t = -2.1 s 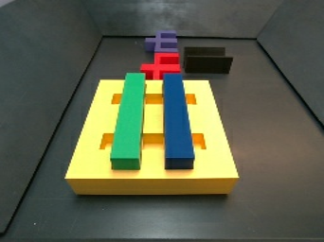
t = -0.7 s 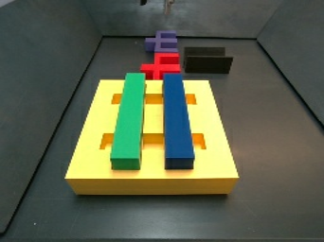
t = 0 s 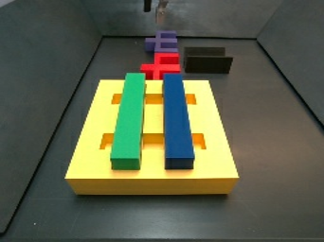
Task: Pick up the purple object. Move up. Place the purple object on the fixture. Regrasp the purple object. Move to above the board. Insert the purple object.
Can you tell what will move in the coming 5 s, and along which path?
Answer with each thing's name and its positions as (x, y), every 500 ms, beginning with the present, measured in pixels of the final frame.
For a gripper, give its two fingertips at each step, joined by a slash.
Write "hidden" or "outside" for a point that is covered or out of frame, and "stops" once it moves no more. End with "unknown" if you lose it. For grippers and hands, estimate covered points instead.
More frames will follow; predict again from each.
purple three-pronged block: (163, 43) (163, 43) (163, 43) (163, 43) (163, 43) (163, 42) (163, 41) (162, 42) (163, 32) (172, 26) (181, 24)
robot gripper: (160, 24)/(147, 12) (155, 33)/(148, 21) (151, 42)/(149, 29) (148, 49)/(149, 36) (148, 53)/(149, 41) (149, 51)/(149, 42) (149, 48)/(150, 42) (148, 49)/(149, 43) (148, 37)/(149, 32) (156, 31)/(156, 26) (165, 29)/(163, 24)

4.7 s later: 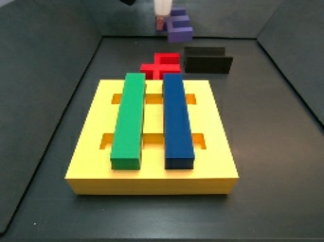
purple three-pronged block: (176, 25) (184, 24) (189, 21) (195, 17) (197, 19) (192, 24) (193, 27) (200, 31) (210, 34) (211, 38) (210, 43)
robot gripper: (160, 30)/(159, 24) (169, 29)/(165, 23) (177, 28)/(170, 22) (186, 25)/(177, 19) (189, 27)/(179, 21) (190, 28)/(177, 24) (197, 28)/(181, 26) (209, 30)/(193, 28) (222, 30)/(205, 31) (225, 35)/(209, 34) (226, 40)/(210, 39)

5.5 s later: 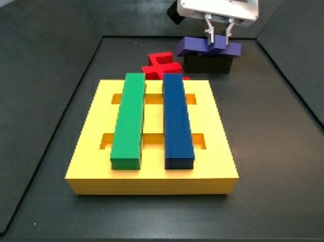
robot gripper: (227, 45)/(212, 43) (228, 41)/(213, 41) (226, 42)/(211, 42) (232, 45)/(202, 43) (242, 30)/(206, 26) (251, 18)/(214, 12) (256, 15)/(218, 8) (259, 11)/(220, 6) (258, 7)/(220, 5) (253, 6)/(214, 8) (249, 13)/(210, 16)

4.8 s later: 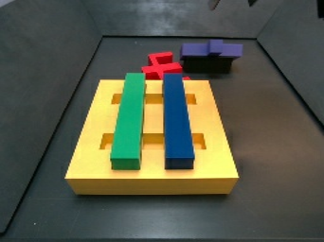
purple three-pronged block: (212, 52) (212, 52) (212, 52) (212, 52) (212, 52) (212, 51) (212, 51) (213, 51) (213, 51) (219, 31) hidden
robot gripper: (251, 6)/(212, 10) (246, 22)/(208, 24) (240, 40)/(205, 40) (235, 46)/(200, 46) (233, 49)/(199, 49) (229, 50)/(204, 50) (224, 52)/(209, 51) (225, 52)/(210, 51) (226, 51)/(211, 51) (233, 28)/(217, 28) outside

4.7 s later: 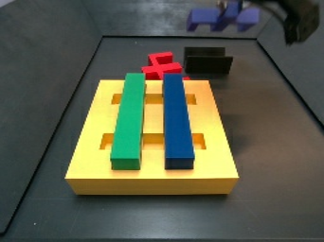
purple three-pronged block: (223, 17) hidden hidden hidden (197, 2) (173, 2) (156, 6) (156, 10) (153, 22) (149, 34) (145, 41)
robot gripper: (239, 13)/(222, 13) outside outside outside outside outside outside outside outside outside (168, 19)/(122, 16)

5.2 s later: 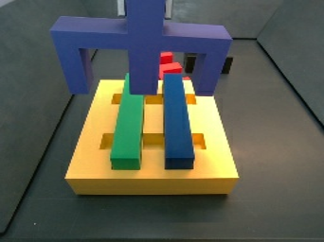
purple three-pronged block: (144, 44) (142, 49) (165, 80) (164, 87) (157, 94) (155, 98) (153, 100) (152, 101) (150, 102) (151, 101) (150, 108)
robot gripper: (168, 19)/(122, 16) (166, 26)/(121, 23) (186, 61)/(146, 61) (183, 69)/(145, 70) (175, 79)/(140, 80) (172, 83)/(138, 84) (169, 86)/(136, 87) (168, 88)/(133, 89) (166, 89)/(132, 90) (167, 87)/(132, 88) (165, 95)/(132, 96)

